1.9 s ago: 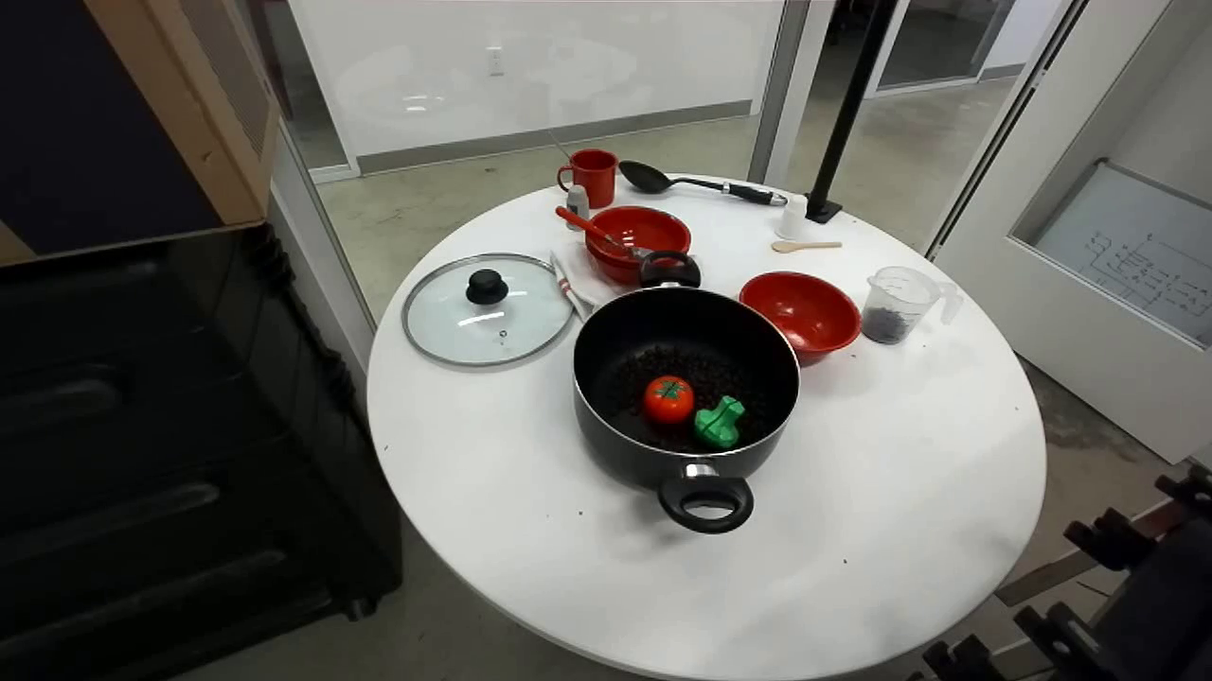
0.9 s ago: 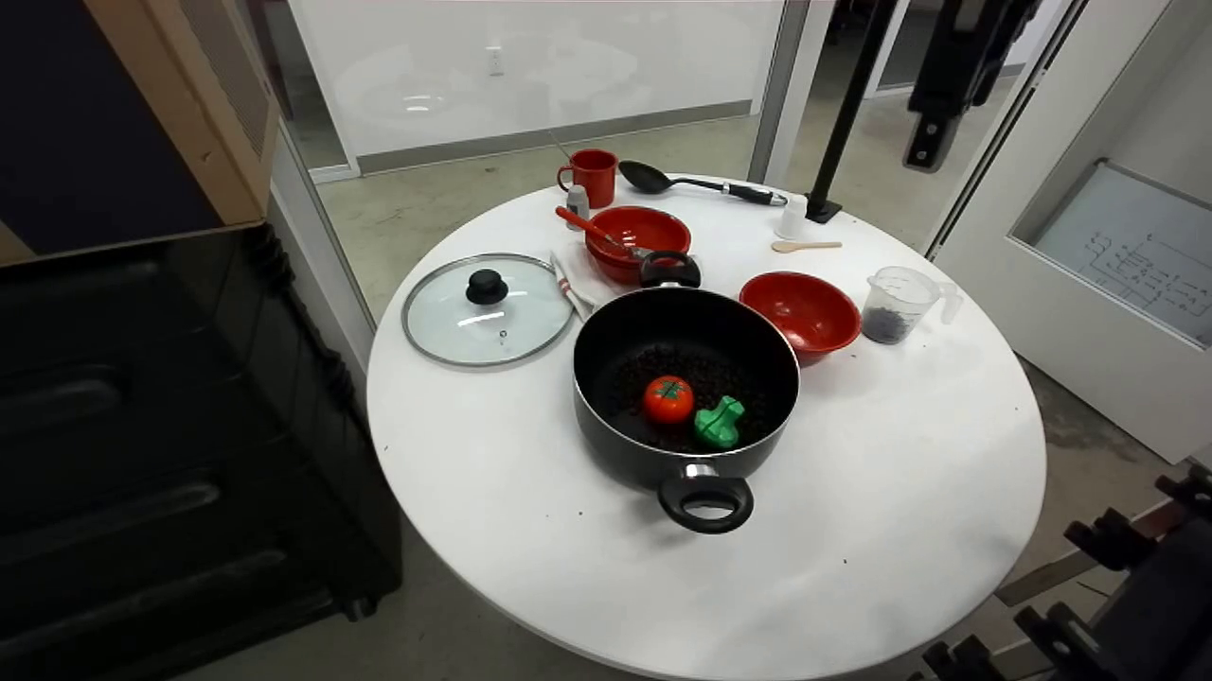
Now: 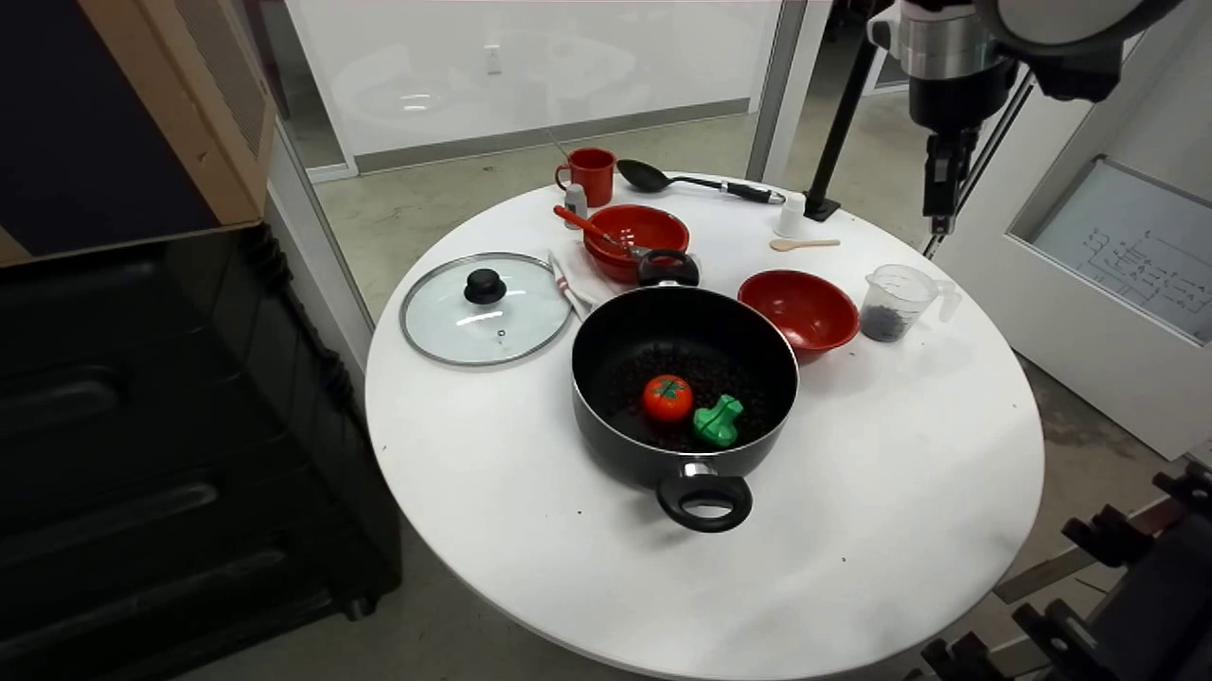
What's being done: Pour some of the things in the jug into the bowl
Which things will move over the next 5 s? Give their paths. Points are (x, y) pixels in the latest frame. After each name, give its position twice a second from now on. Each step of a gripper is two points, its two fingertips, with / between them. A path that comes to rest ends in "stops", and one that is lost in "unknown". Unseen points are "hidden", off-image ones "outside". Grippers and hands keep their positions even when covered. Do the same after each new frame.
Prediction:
clear plastic measuring jug: (900, 303) (896, 299) (896, 299) (896, 299) (896, 299) (893, 296) (884, 280) (873, 260) (863, 241) (850, 236) (837, 233)
gripper: (949, 163)/(934, 218) (945, 189)/(936, 237) (945, 221)/(945, 265) (952, 234)/(963, 274) (945, 250)/(962, 288) (939, 271)/(948, 292) (934, 281)/(937, 292) (927, 264)/(930, 274) (919, 232)/(922, 243) (908, 204)/(913, 218) (898, 197)/(903, 215)

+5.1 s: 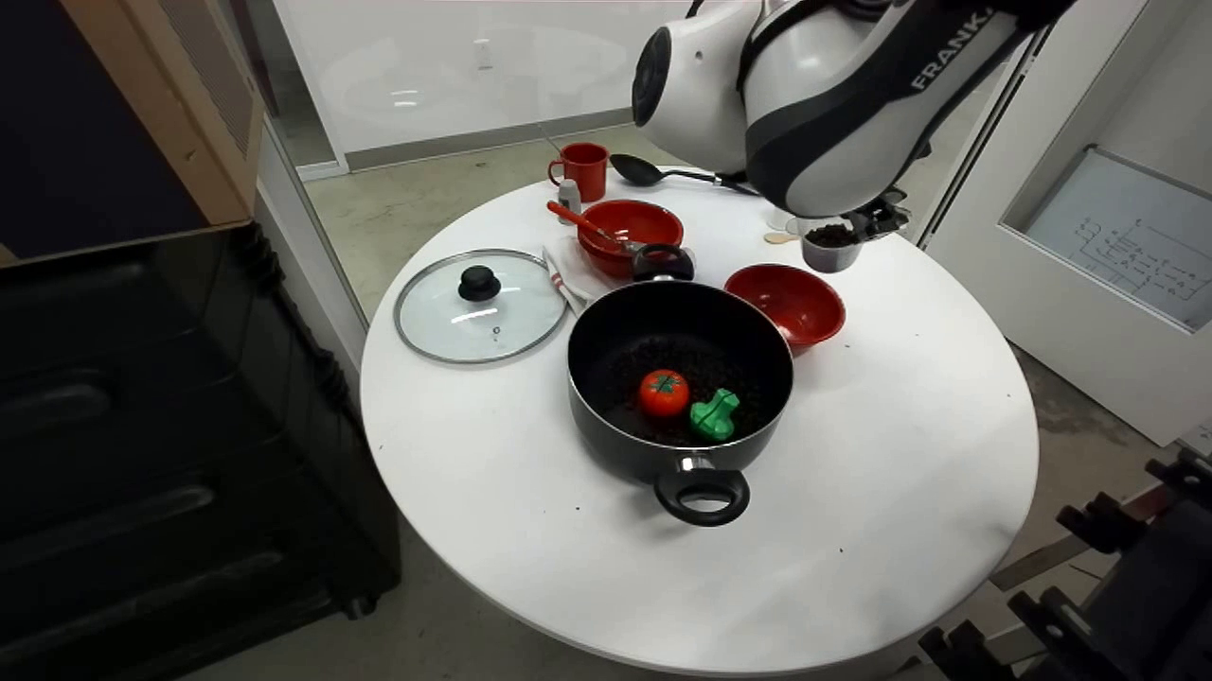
gripper: (896, 196)/(901, 215) (903, 192)/(907, 213) (880, 183)/(883, 205) (885, 164)/(889, 187) (910, 144)/(916, 168) (926, 141)/(934, 164) (922, 139)/(929, 163) (922, 140)/(930, 163) (925, 127)/(932, 150) (932, 112)/(939, 136) (932, 119)/(940, 143)

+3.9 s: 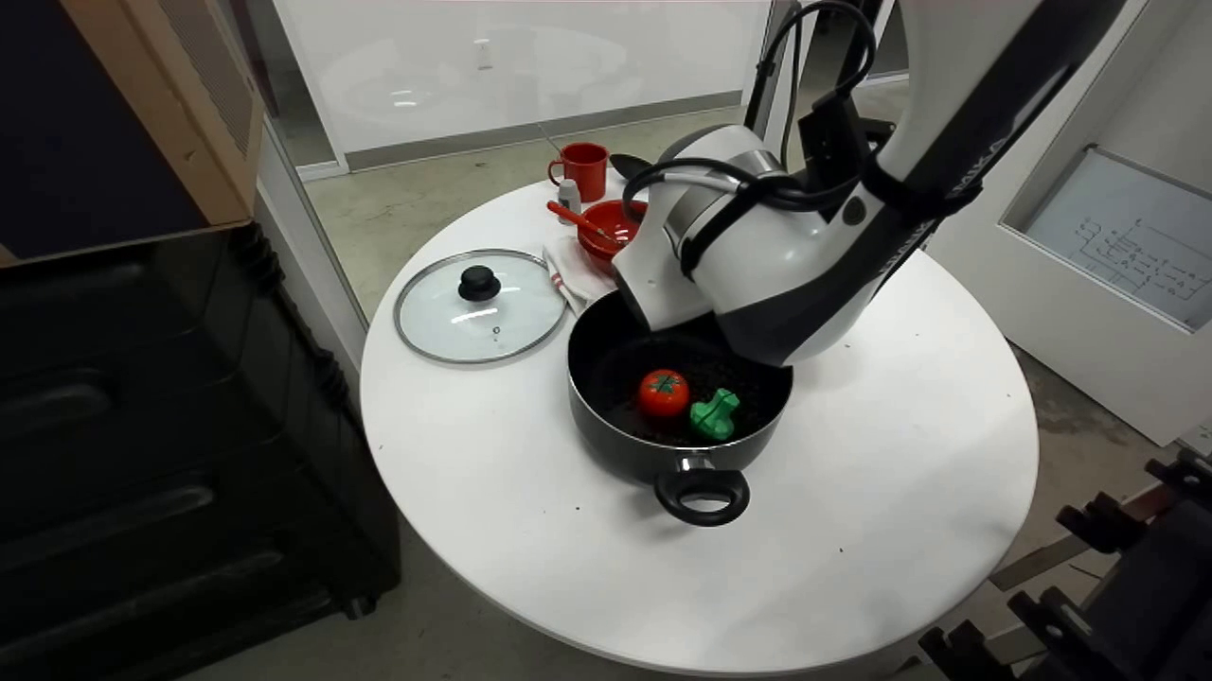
gripper: (924, 133)/(931, 157) (931, 112)/(938, 136) (932, 117)/(940, 141) (927, 123)/(936, 146) (895, 127)/(905, 148) (880, 122)/(890, 142) (880, 111)/(892, 131) (877, 109)/(889, 128) (876, 108)/(889, 127) (878, 101)/(891, 121) (879, 98)/(892, 117)

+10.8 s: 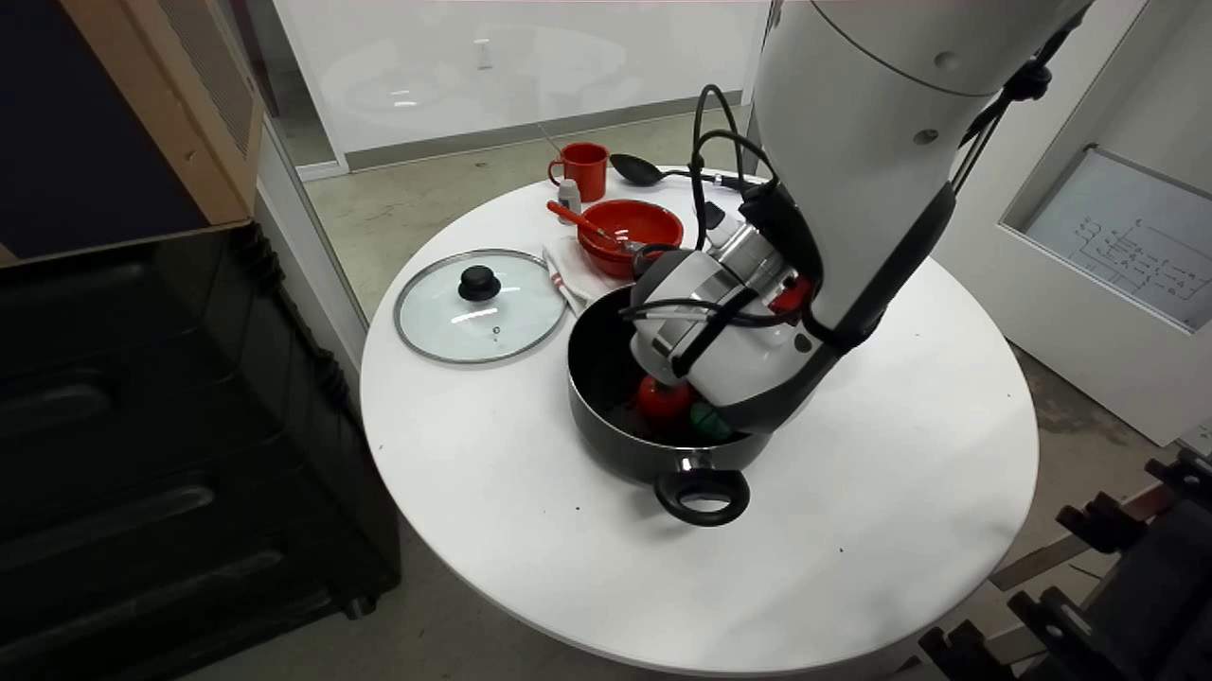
gripper: (890, 97)/(903, 116) (893, 94)/(906, 113) (896, 88)/(910, 107) (897, 88)/(912, 107) (897, 94)/(912, 112) (894, 112)/(907, 131) (894, 127)/(904, 147) (899, 134)/(907, 155) (895, 139)/(901, 160) (918, 125)/(922, 147) (950, 121)/(951, 144)

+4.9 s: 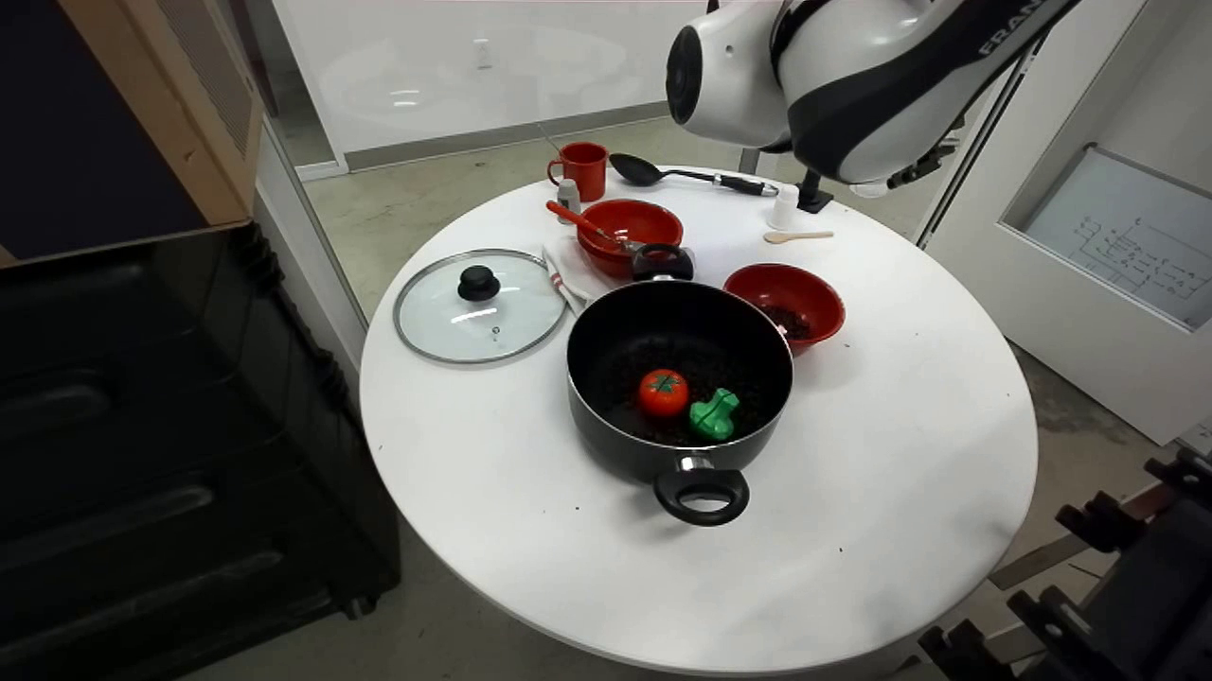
clear plastic measuring jug: (862, 163) (876, 184) (888, 197) (882, 211) (877, 240) (877, 260) (877, 271) stops
gripper: (947, 120)/(949, 142) (953, 149)/(955, 169) (964, 171)/(964, 189) (953, 195)/(953, 211) (936, 232)/(935, 246) (944, 254)/(941, 266) (942, 269)/(939, 279) (938, 276)/(934, 286) (942, 271)/(935, 290) (941, 249)/(928, 282) (945, 204)/(925, 242)

